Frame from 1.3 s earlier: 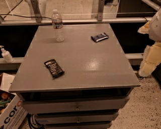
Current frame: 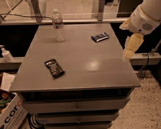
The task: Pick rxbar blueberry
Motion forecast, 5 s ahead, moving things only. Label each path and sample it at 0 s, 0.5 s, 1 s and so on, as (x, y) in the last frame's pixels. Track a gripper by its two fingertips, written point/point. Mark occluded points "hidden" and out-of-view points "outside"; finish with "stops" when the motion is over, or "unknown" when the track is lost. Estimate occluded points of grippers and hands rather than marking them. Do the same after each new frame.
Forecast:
robot gripper: (125, 59)/(120, 27) (115, 54)/(114, 27) (110, 52)/(112, 27) (108, 50)/(112, 28) (104, 48)/(112, 30) (100, 45)/(109, 29) (96, 42)/(107, 28) (93, 42)/(106, 28) (92, 42)/(105, 29) (92, 42)/(103, 30) (92, 41)/(100, 33)

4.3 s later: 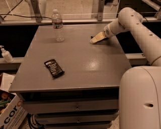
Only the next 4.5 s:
blue rxbar blueberry snack bar: (100, 38) (100, 38) (100, 38) (100, 37) (99, 37) (100, 37) (101, 37) (103, 35) (105, 33) (102, 32)
robot gripper: (91, 42)/(105, 29) (92, 41)/(101, 32) (93, 40)/(97, 35) (94, 39)/(95, 36) (94, 38)/(95, 36) (95, 38)/(96, 36) (96, 38)/(98, 36) (98, 36)/(99, 34) (100, 34)/(100, 32) (97, 33)/(97, 30)

